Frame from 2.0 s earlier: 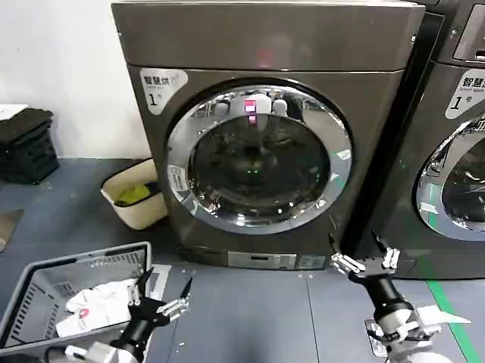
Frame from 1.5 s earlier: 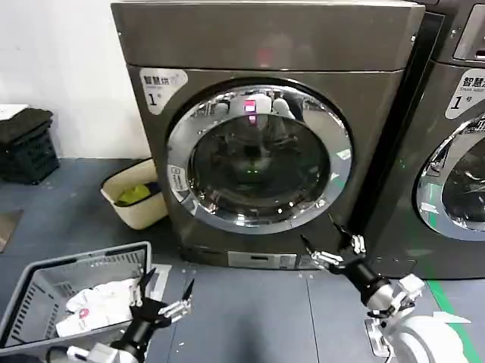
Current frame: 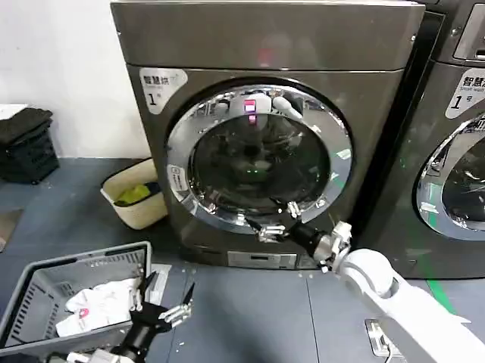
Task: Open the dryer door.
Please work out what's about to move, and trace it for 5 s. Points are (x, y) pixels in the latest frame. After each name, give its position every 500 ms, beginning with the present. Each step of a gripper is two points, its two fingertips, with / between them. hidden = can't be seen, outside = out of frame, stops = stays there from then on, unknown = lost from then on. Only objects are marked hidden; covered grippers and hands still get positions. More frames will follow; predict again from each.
left gripper: (156, 271)/(195, 282) (155, 272)/(194, 283) (155, 272)/(194, 283) (155, 272)/(193, 283) (154, 272)/(193, 282) (154, 272)/(193, 283) (154, 272)/(193, 283) (154, 272)/(193, 283) (154, 272)/(193, 283) (152, 270)/(191, 282) (146, 268)/(185, 280)
right gripper: (245, 218)/(270, 198) (230, 215)/(255, 194) (214, 216)/(236, 192) (196, 213)/(218, 189) (183, 206)/(205, 182) (177, 199)/(199, 178) (172, 199)/(195, 177) (168, 200)/(191, 177) (165, 202)/(187, 178) (167, 214)/(186, 187) (174, 232)/(189, 201)

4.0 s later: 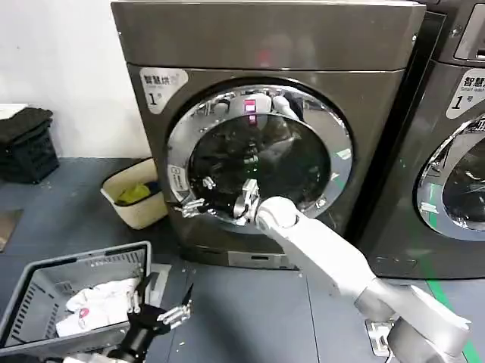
round chrome-rimmed glass dryer door: (259, 159) (258, 162) (257, 168) (258, 179) (259, 190) (268, 204) (281, 221) (293, 232) (302, 237) (351, 245) (401, 252)
left gripper: (154, 272)/(193, 283) (152, 270)/(191, 282) (146, 268)/(185, 280) (132, 266)/(172, 275) (119, 264)/(160, 271) (117, 247)/(155, 254) (145, 222)/(177, 237) (189, 213)/(214, 239) (236, 216)/(252, 253) (279, 221)/(297, 260) (322, 227)/(338, 268)
right gripper: (165, 202)/(187, 178) (167, 214)/(186, 187) (174, 232)/(189, 201) (188, 259)/(196, 221) (202, 286)/(204, 240) (223, 314)/(217, 260) (255, 347)/(242, 275) (290, 359)/(275, 283) (324, 355)/(308, 290) (407, 359)/(388, 298) (474, 361)/(452, 304)

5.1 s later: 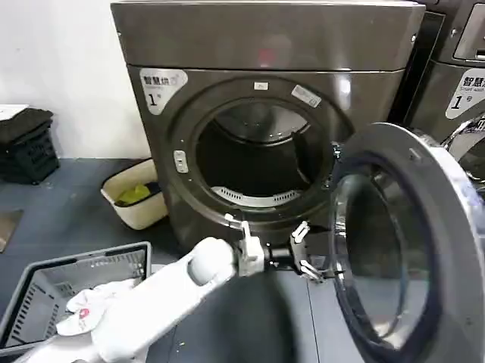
round chrome-rimmed glass dryer door: (411, 253) (431, 246) (442, 233) (443, 214) (443, 209) stops
left gripper: (330, 228)/(345, 271) (354, 225)/(370, 268) (371, 215)/(387, 258) (395, 214)/(411, 257) (399, 218)/(416, 262) (378, 221)/(399, 265) (327, 222)/(354, 265) (245, 222)/(275, 256) (155, 227)/(189, 238) (105, 238)/(134, 235) (84, 264)/(111, 252)

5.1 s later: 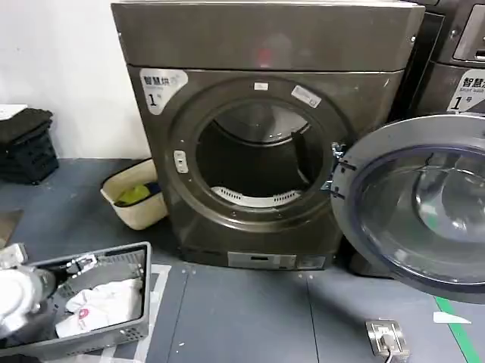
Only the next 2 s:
left gripper: (82, 271)/(109, 257) (78, 285)/(106, 268) (77, 290)/(108, 264) stops

